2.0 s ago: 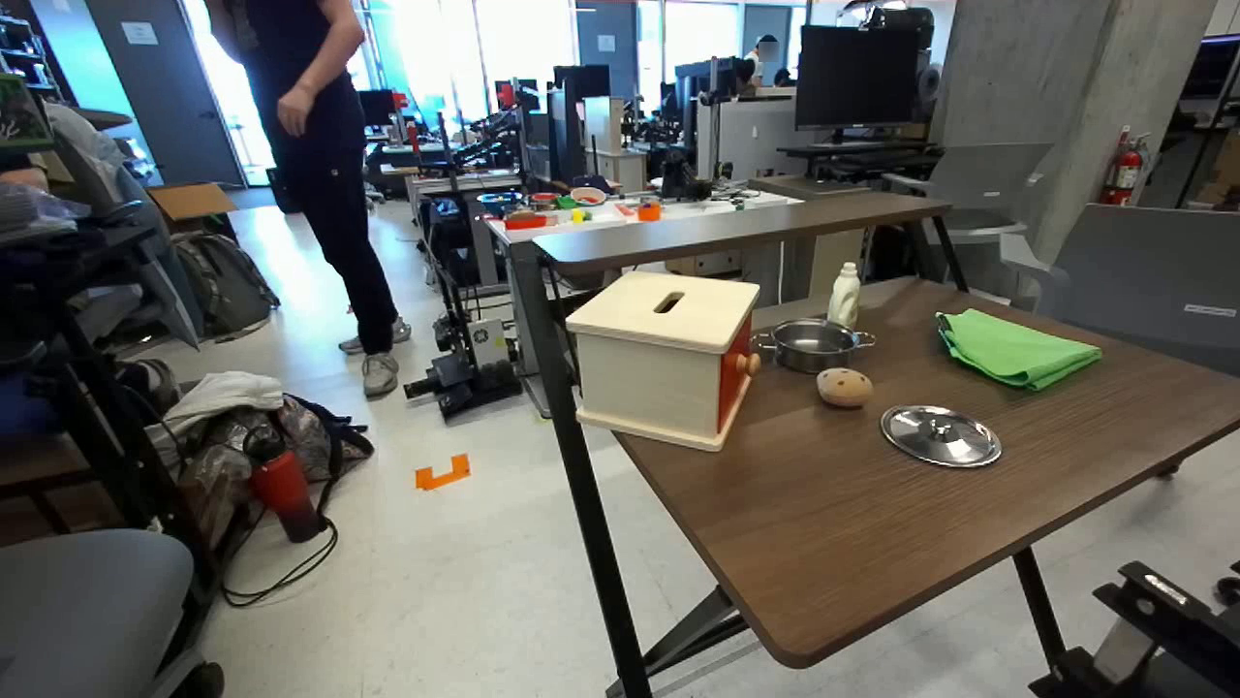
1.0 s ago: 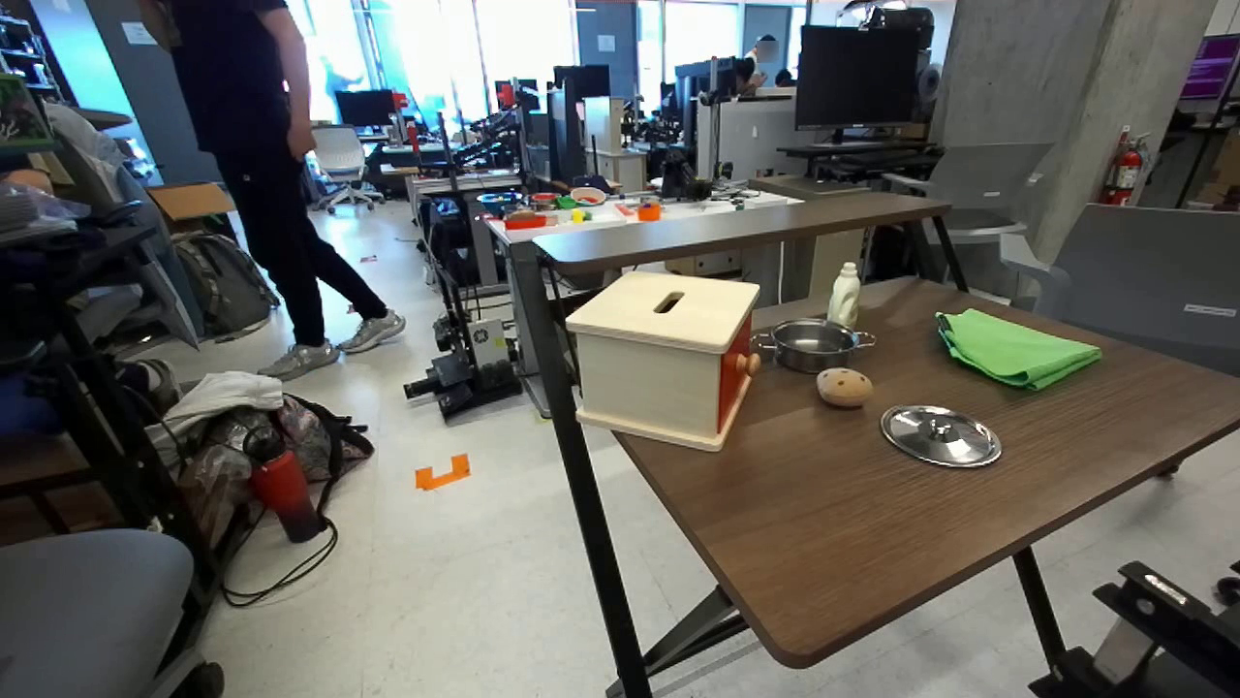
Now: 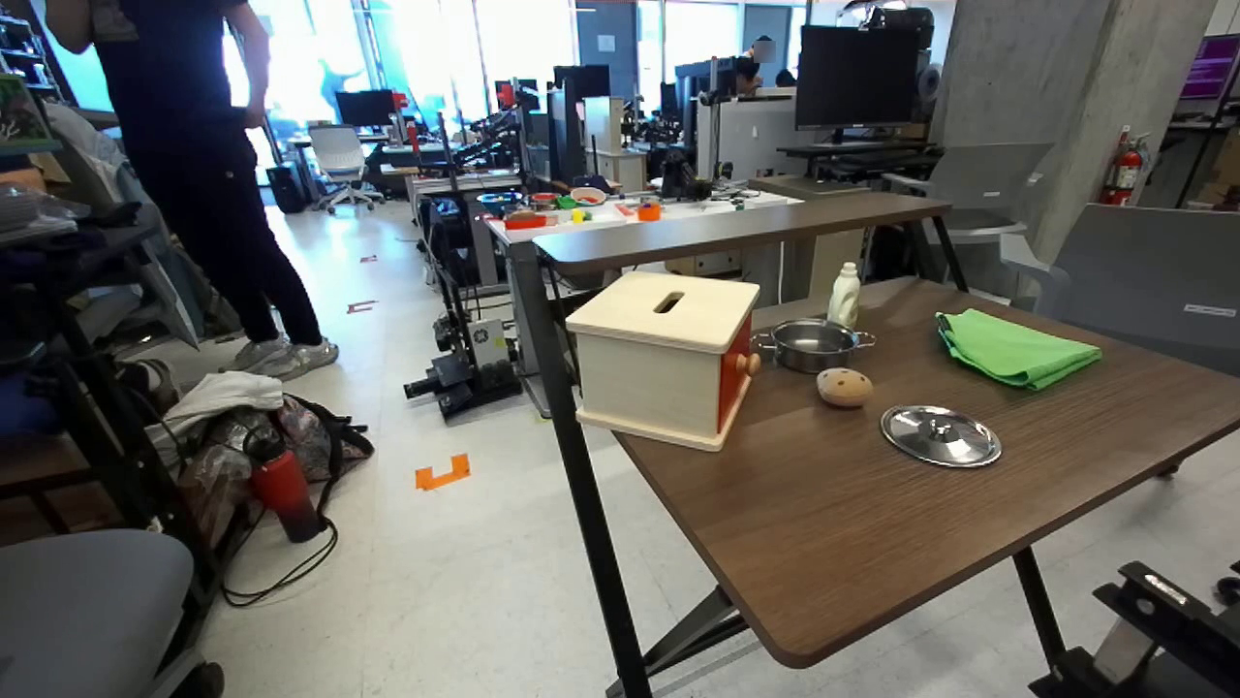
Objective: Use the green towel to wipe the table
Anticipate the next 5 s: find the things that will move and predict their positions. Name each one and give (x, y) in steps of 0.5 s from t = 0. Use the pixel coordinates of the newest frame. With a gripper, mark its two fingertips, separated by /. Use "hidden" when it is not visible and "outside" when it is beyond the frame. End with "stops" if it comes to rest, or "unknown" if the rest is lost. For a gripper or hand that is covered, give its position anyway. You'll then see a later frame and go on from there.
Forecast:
gripper: outside outside outside outside outside outside outside/(1224, 78) outside/(1219, 73) outside/(1219, 73) outside/(1219, 74) outside/(1161, 113)

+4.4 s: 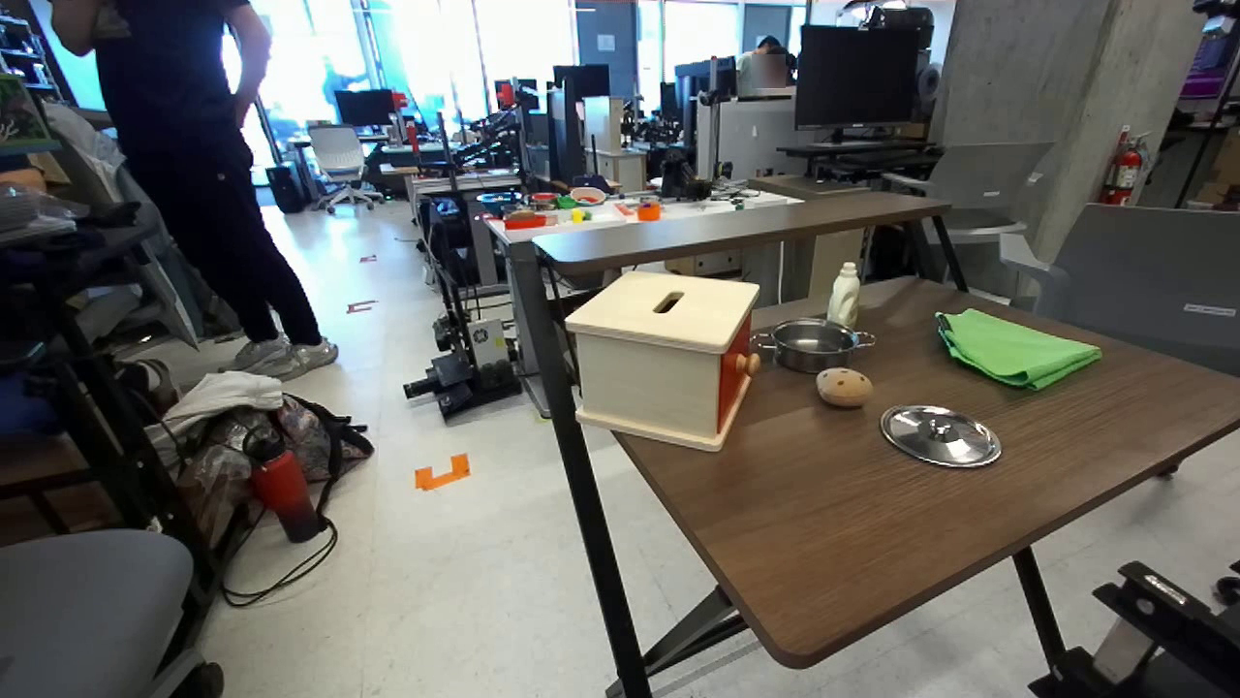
gripper: outside/(1219, 73) outside/(1185, 101) (1141, 175)/(1060, 179) (1068, 230)/(993, 241) (1029, 255)/(958, 264) (1020, 266)/(951, 276) (1019, 268)/(950, 278) (1013, 293)/(945, 303) (995, 329)/(930, 339) (984, 344)/(923, 354) (983, 346)/(925, 358)

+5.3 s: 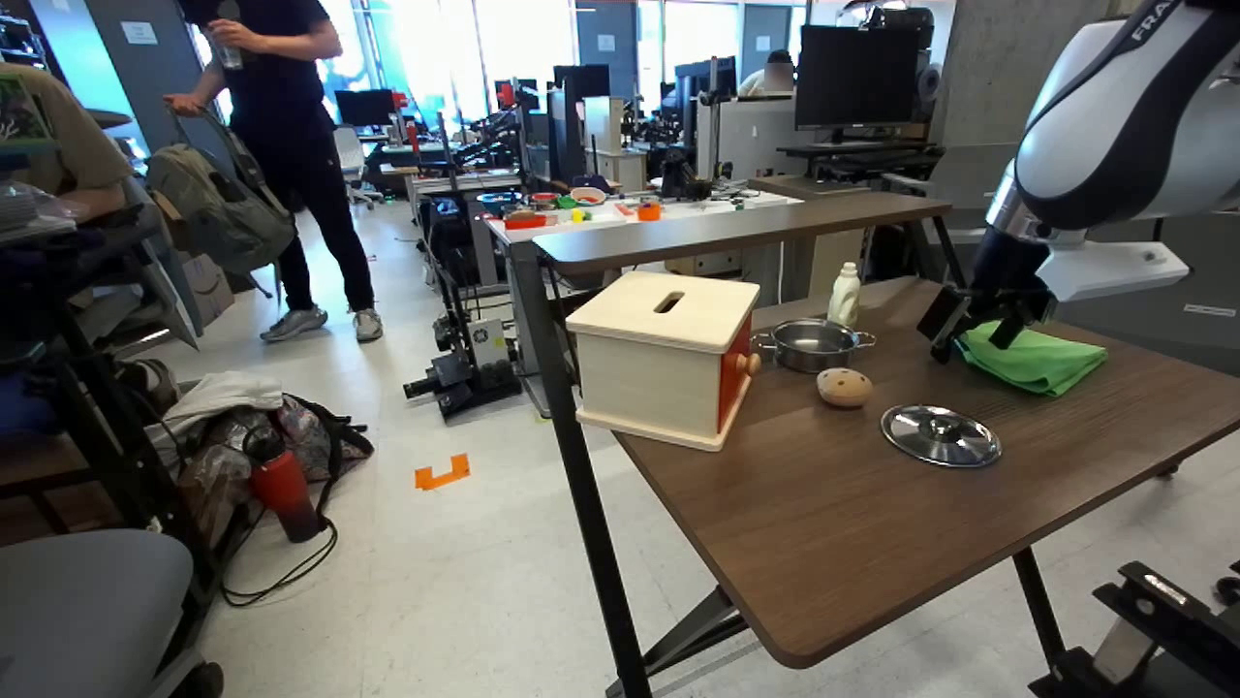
green towel: (1029, 357) (1085, 383) (1102, 381) (1099, 366) (1068, 350) (1044, 341) (1050, 344) (1067, 353) (1118, 380) (1129, 380) (1128, 378)
gripper: (993, 354)/(937, 367) (1040, 389)/(985, 406) (1068, 389)/(1010, 406) (1072, 366)/(1009, 381) (1025, 340)/(963, 354) (984, 311)/(924, 324) (976, 326)/(919, 342) (995, 338)/(940, 358) (1035, 362)/(980, 388) (1042, 353)/(983, 377) (1029, 339)/(968, 362)

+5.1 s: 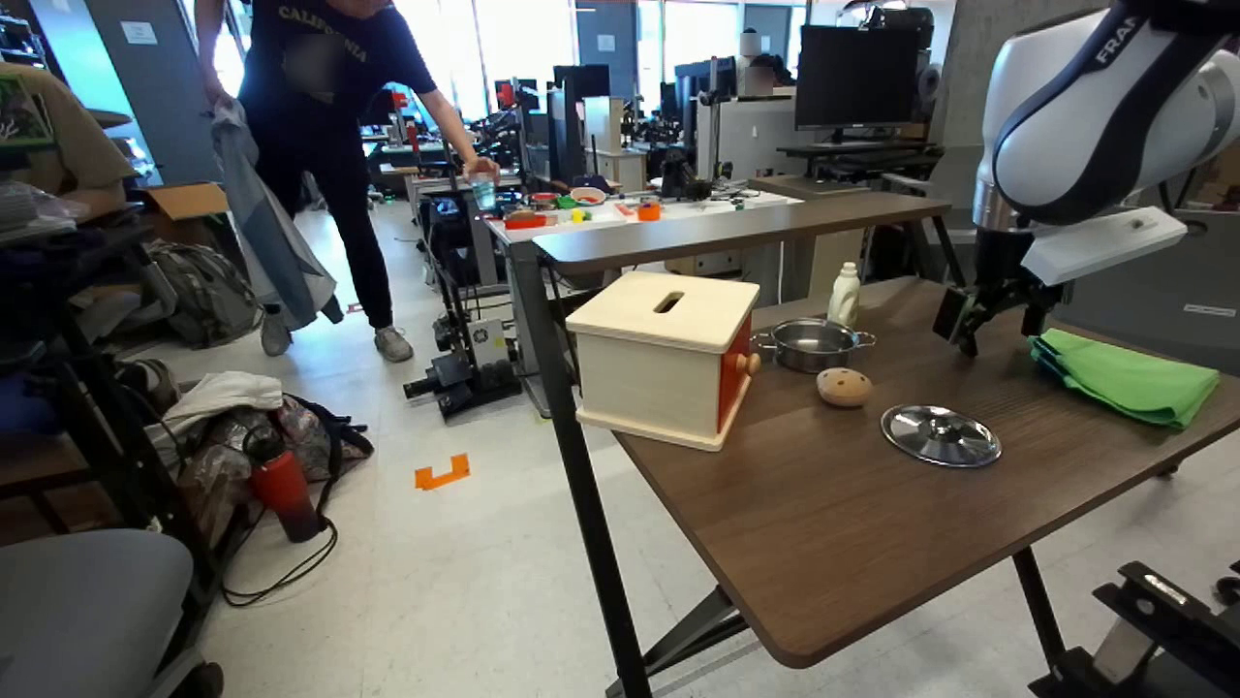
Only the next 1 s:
gripper: (1027, 337)/(967, 360) (1062, 304)/(996, 326) (1142, 261)/(1073, 271)

